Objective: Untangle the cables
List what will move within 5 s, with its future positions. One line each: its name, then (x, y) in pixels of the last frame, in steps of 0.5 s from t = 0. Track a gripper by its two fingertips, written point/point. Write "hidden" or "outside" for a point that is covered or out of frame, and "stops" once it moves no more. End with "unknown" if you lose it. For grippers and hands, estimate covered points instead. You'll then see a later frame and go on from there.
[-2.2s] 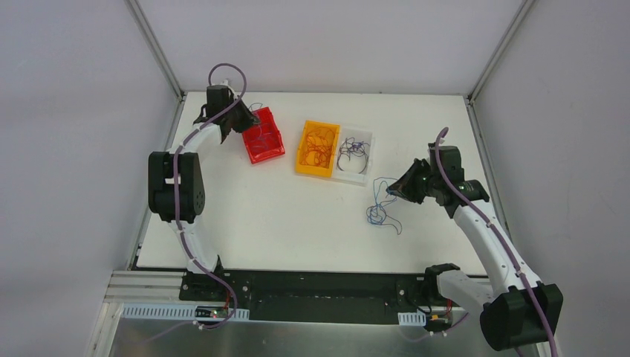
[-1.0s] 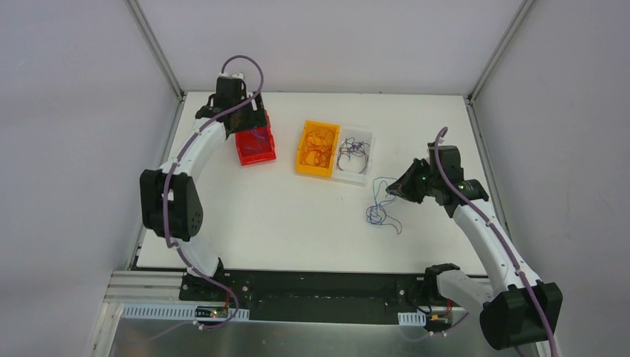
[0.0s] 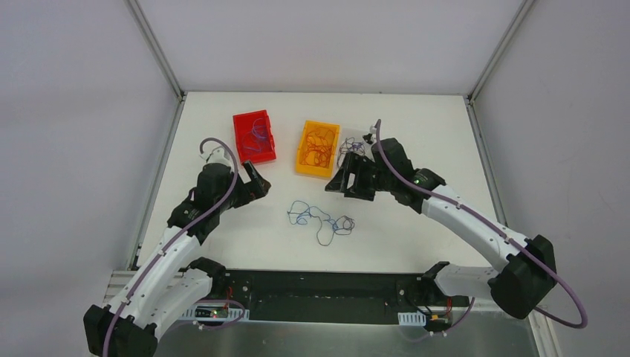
blue cable: (313, 216) (313, 216) (313, 216) (313, 215) (313, 213) (313, 212) (311, 211) (308, 210) (285, 174) (272, 186) (259, 197)
dark purple cable: (332, 226) (331, 225) (331, 225) (332, 223) (337, 217) (339, 216) (342, 216) (345, 216) (356, 200) (332, 206) (303, 213)
robot's left gripper: (244, 192)/(269, 183) (271, 205)/(294, 201) (282, 205)/(304, 204) (287, 185)/(310, 191) (319, 193)/(332, 208) (330, 201)/(339, 215) (335, 210)/(339, 218) (331, 205)/(331, 205) (255, 139)/(256, 139) (247, 159)/(248, 158) (248, 173)/(249, 173)
robot's right gripper: (327, 188)/(344, 193) (350, 207)/(369, 211) (343, 218)/(360, 219) (348, 220)/(348, 220) (354, 209)/(354, 209) (358, 209)/(358, 209) (360, 211)/(360, 211) (371, 216)/(371, 216) (408, 216)/(408, 216) (373, 218)/(380, 221) (314, 210)/(340, 213)

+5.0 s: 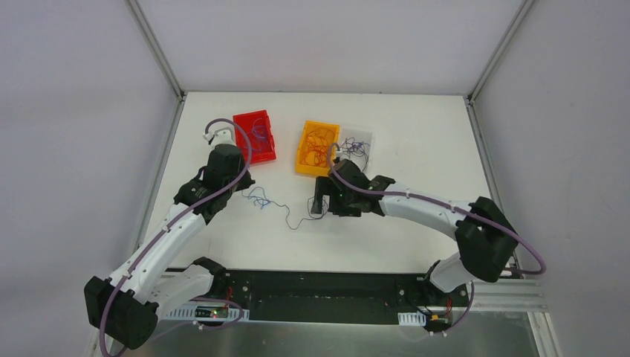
blue cable: (258, 198) (258, 198) (259, 198) (259, 198) (258, 198) (257, 197) (257, 196) (257, 198) (256, 200) (261, 202) (273, 210)
dark purple cable: (301, 213) (296, 215) (289, 216) (288, 216) (288, 216) (287, 216) (287, 217) (308, 199) (332, 175) (350, 158) (351, 158)
robot's left gripper: (248, 173)/(249, 173) (252, 174)/(253, 174) (253, 174)/(254, 174) (253, 177)/(253, 177) (252, 176)/(252, 176) (252, 180)/(252, 180) (250, 180)/(250, 180) (242, 179)/(243, 179) (243, 178)/(243, 178) (275, 180)/(276, 180) (279, 182)/(279, 182)
robot's right gripper: (313, 211)/(339, 213) (295, 210)/(320, 211) (282, 215)/(309, 210) (285, 212)/(311, 206) (284, 209)/(311, 205) (273, 210)/(300, 205) (296, 209)/(299, 209) (360, 212)/(360, 212) (376, 177)/(376, 177) (367, 149)/(367, 149) (364, 156)/(365, 156)

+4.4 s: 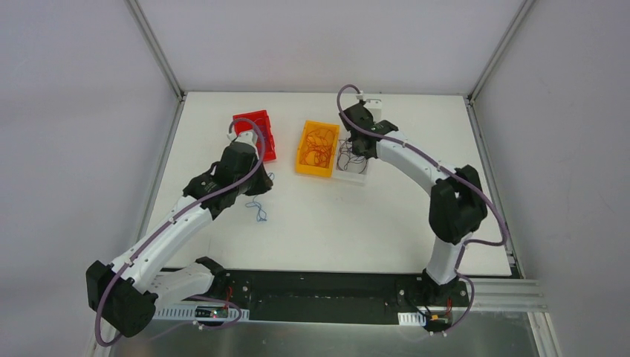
blue cable: (259, 201) (271, 209) (284, 217) (288, 219) (289, 220) (289, 219) (286, 213) (286, 203) (270, 175) (255, 150) (252, 145)
robot's left gripper: (271, 181)/(271, 181) (279, 179)/(279, 179) (282, 193)/(283, 193) (278, 209)/(306, 212) (275, 214)/(302, 221) (278, 213)/(305, 222) (269, 206)/(295, 210) (285, 203)/(285, 203) (272, 158)/(272, 158) (247, 131)/(248, 131) (251, 130)/(251, 130)
robot's right gripper: (367, 149)/(367, 149) (364, 155)/(365, 155) (355, 143)/(375, 143) (366, 171)/(394, 174) (366, 171)/(393, 175) (367, 170)/(394, 174) (367, 169)/(394, 174) (369, 168)/(396, 172) (368, 168)/(394, 173) stops

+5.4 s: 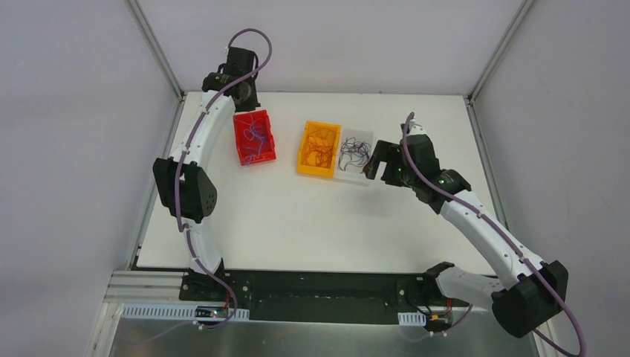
blue cable: (252, 139) (246, 127) (251, 133) (253, 140) (254, 142) hidden (254, 139) stops
robot's left gripper: (249, 108)/(250, 108) (243, 78)/(243, 78) (248, 95)/(248, 95) (253, 127)/(254, 127) (254, 134)/(264, 133) (239, 137)/(268, 130) (235, 201)/(261, 191) (234, 205)/(259, 194) (229, 201)/(254, 190) (216, 189)/(244, 186) (222, 173)/(234, 172)
robot's right gripper: (365, 168)/(390, 173) (365, 168)/(390, 173) (366, 168)/(391, 174) (365, 169)/(389, 174) (365, 169)/(389, 174) (373, 172)/(397, 178) (382, 198)/(403, 205) (384, 201)/(404, 209) (388, 194)/(410, 202) (411, 184)/(436, 194) (415, 168)/(440, 179)

